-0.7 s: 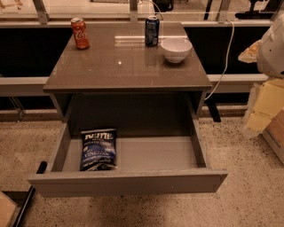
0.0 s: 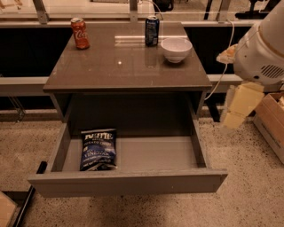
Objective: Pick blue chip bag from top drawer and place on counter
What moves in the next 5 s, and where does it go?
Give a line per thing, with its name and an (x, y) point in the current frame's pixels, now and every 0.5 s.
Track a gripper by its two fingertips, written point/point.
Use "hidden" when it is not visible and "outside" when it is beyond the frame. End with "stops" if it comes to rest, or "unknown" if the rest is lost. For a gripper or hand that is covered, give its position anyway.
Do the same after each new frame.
blue chip bag: (99, 150) (99, 150) (99, 150) (99, 150) (99, 150) (99, 150) (99, 151) (98, 151) (98, 151) (99, 148) (109, 129)
robot gripper: (217, 59)/(225, 131) (199, 65)/(203, 129) (182, 72)/(181, 127) (155, 88)/(153, 139) (132, 99)/(129, 146) (113, 107)/(109, 152) (103, 119)/(98, 161) (96, 130)/(91, 168) (93, 135)/(88, 165) (94, 135)/(89, 158) (105, 115)/(100, 137)

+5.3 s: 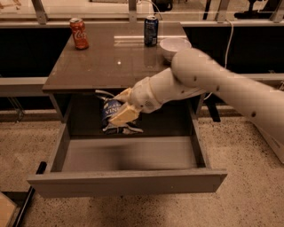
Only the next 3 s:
blue chip bag: (119, 114) (136, 74) (134, 47) (123, 40) (115, 50) (109, 56) (109, 57)
robot gripper: (113, 99)/(109, 121) (133, 56)/(131, 81) (131, 29)/(126, 53) (121, 24)/(113, 44) (113, 35)/(105, 53) (108, 43)/(100, 59) (107, 43)/(99, 60)

